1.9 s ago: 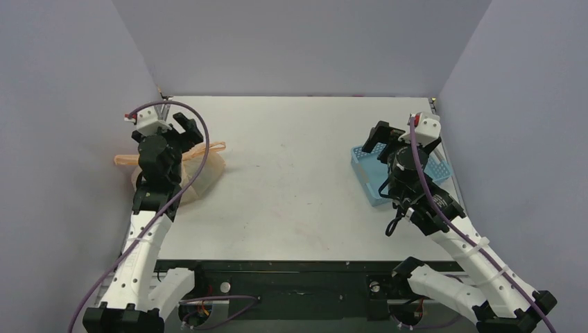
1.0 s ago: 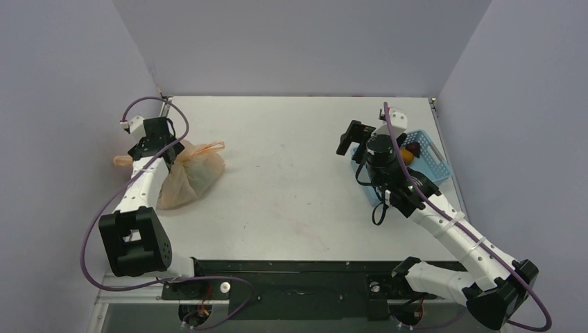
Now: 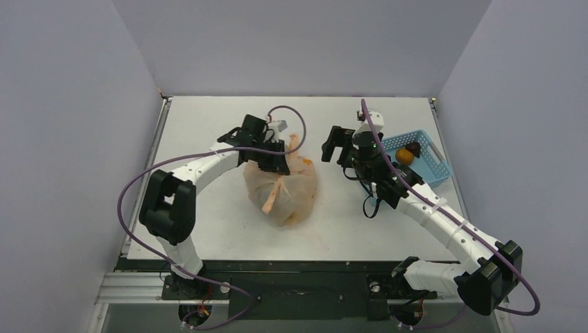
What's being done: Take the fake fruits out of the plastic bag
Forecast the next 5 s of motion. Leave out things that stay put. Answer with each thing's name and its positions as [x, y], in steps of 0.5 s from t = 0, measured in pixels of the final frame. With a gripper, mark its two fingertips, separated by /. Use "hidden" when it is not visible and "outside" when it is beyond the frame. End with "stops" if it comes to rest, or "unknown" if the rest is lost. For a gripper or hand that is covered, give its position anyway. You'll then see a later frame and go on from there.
peach plastic bag with banana print: [281, 189] [293, 203] [292, 200] [292, 200] [293, 200] [287, 199] stops
robot's left gripper: [286, 172]/[288, 172] [294, 175]/[303, 179] [272, 176]/[282, 180] [282, 188]/[289, 192] [285, 190]/[285, 190] [266, 174]/[266, 174] [271, 173]/[271, 173] [271, 173]/[271, 173] [250, 166]/[250, 166] [258, 160]/[267, 166] [271, 169]/[280, 175]
robot's right gripper: [323, 146]/[349, 150] [322, 190]/[344, 186] [299, 197]/[320, 192] [295, 192]/[308, 189] [302, 202]/[303, 202] [314, 198]/[314, 198] [303, 181]/[313, 178] [294, 188]/[294, 187] [318, 191]/[318, 191] [318, 194]/[318, 194] [316, 197]/[316, 197]

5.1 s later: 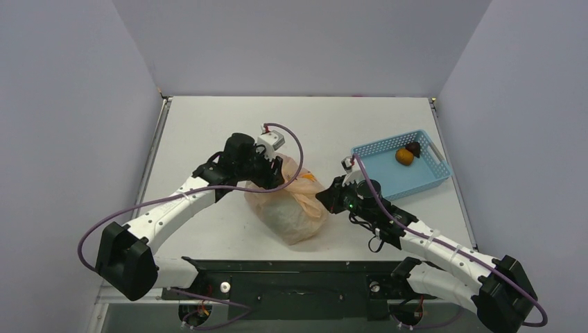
peach plastic bag with banana print: [287, 201] [288, 201] [292, 201] [292, 201] [291, 201] [284, 195] [279, 196] [279, 197] [278, 197] [277, 197] [275, 187]
robot's left gripper: [274, 174]/[283, 180] [271, 175]/[271, 175] [257, 162]/[257, 162] [261, 165]/[261, 165] [254, 161]/[254, 161] [242, 156]/[242, 156] [248, 155]/[258, 160] [270, 164]/[280, 174] [279, 168]/[294, 191] [267, 166]/[269, 168] [240, 150]/[240, 150]
robot's right gripper: [316, 196]/[316, 196] [320, 193]/[320, 193] [328, 195]/[329, 195] [290, 190]/[306, 178] [303, 179]/[303, 179] [331, 175]/[331, 175] [320, 175]/[320, 175] [319, 177]/[319, 177] [320, 175]/[320, 175] [316, 179]/[316, 179] [313, 153]/[313, 153]

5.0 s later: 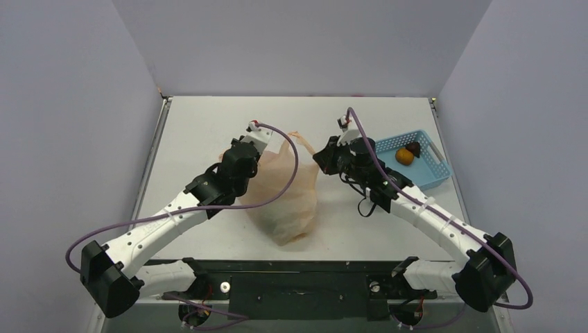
peach plastic bag with banana print: [276, 189] [272, 160] [275, 161] [275, 172] [275, 173] [274, 174] [274, 176] [276, 176] [278, 175] [277, 172] [277, 146]
green melon with stem: [278, 217] [291, 177] [294, 172] [292, 179] [292, 179] [292, 179] hidden hidden hidden hidden hidden
yellow banana: hidden [246, 166] [253, 164] [259, 169] [261, 170] [264, 168] [267, 168] [268, 168] [270, 168] [267, 168] hidden
bright red fruit: hidden [238, 160] [246, 156] [253, 159] hidden hidden hidden hidden hidden hidden hidden
robot's left gripper: [242, 151]/[242, 151] [207, 139]/[207, 139] [225, 141]/[225, 141] [231, 153]/[231, 153] [232, 156]/[232, 156] [232, 155]/[232, 155] [230, 155]/[230, 155] [229, 155]/[229, 155] [243, 161]/[243, 161] [247, 173]/[247, 173] [210, 126]/[210, 126]
robot's right gripper: [314, 156]/[314, 156] [293, 104]/[293, 104] [296, 158]/[296, 158] [300, 172]/[301, 172] [290, 161]/[308, 153] [270, 151]/[282, 149] [296, 201]/[296, 201] [301, 197]/[303, 196] [303, 195]/[320, 192] [306, 202]/[306, 202] [331, 106]/[331, 106]

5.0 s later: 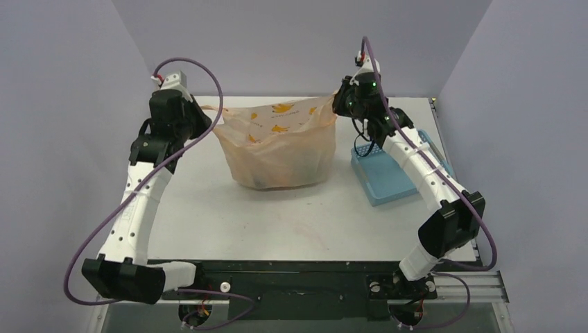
peach plastic bag with banana print: [277, 143] [277, 154] [278, 175] [279, 180] [279, 181] [280, 180] [281, 181] [284, 192] stops
red-orange mango: hidden [274, 144] [272, 183] [273, 188] [274, 189] [274, 188] [280, 192] hidden [286, 199] [286, 199] hidden
dark maroon fruit: hidden hidden [254, 191] [254, 197] [254, 200] [255, 198] [256, 198] [260, 206] stops
robot's left gripper: [208, 121]/[208, 121] [224, 152]/[224, 152] [231, 199]/[231, 199] [235, 210]/[235, 210] [233, 212]/[233, 212] [228, 210]/[228, 210] [226, 211]/[226, 211] [242, 224]/[242, 224] [247, 229]/[247, 229] [252, 227]/[252, 227] [247, 226]/[247, 226]
robot's right gripper: [331, 101]/[331, 101] [317, 130]/[317, 130] [335, 189]/[335, 189] [316, 199]/[333, 193] [272, 208]/[294, 208] [299, 177]/[317, 185] [340, 190]/[340, 190] [339, 211]/[341, 211] [320, 218]/[334, 211] [285, 211]/[287, 209] [273, 232]/[274, 230]

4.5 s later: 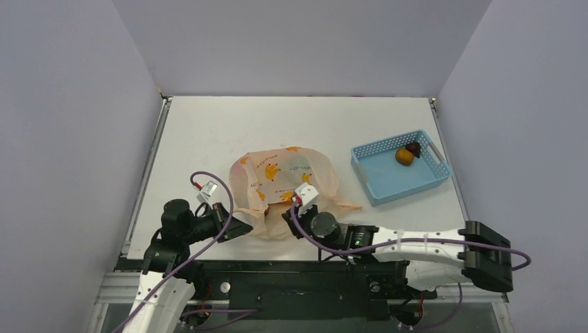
green melon with stem: [294, 176] [294, 176] [294, 176] [294, 176] [294, 176] [294, 176] [294, 176] hidden hidden hidden [292, 190]
red-orange mango: [286, 199] hidden hidden hidden hidden hidden hidden hidden hidden [278, 198] [269, 209]
robot's left gripper: [252, 227]/[252, 227] [246, 225]/[246, 225] [241, 225]/[241, 225] [242, 226]/[242, 226] [242, 226]/[242, 226] [242, 226]/[242, 226] [242, 227]/[242, 227] [242, 228]/[242, 228] [239, 224]/[239, 224] [238, 214]/[238, 214] [233, 206]/[233, 206]
robot's right gripper: [283, 214]/[285, 213] [273, 231]/[274, 230] [271, 204]/[273, 203] [262, 197]/[266, 197] [264, 199]/[269, 199] [260, 195]/[264, 195] [258, 194]/[262, 194] [256, 190]/[260, 190] [267, 192]/[267, 192] [281, 215]/[281, 215] [280, 211]/[280, 211]

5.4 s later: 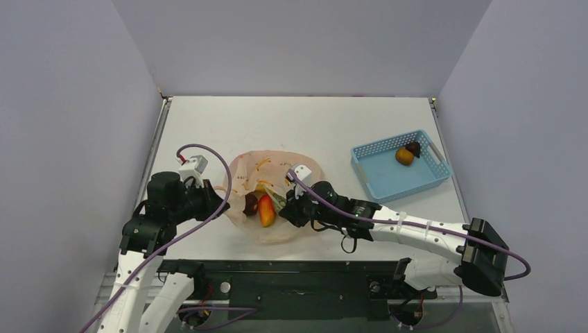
green melon with stem: [290, 193] [277, 201] [271, 175] [362, 142] hidden [405, 173] [409, 173] [419, 171] [425, 167] stops
robot's right gripper: [280, 213]/[280, 213] [276, 200]/[276, 200] [270, 165]/[270, 165] [365, 131]/[365, 131] [388, 168]/[388, 168] [384, 164]/[384, 164] [421, 148]/[421, 148] [422, 148]/[425, 151] [411, 131]/[425, 144] [315, 165]/[330, 161] [258, 218]/[268, 210]

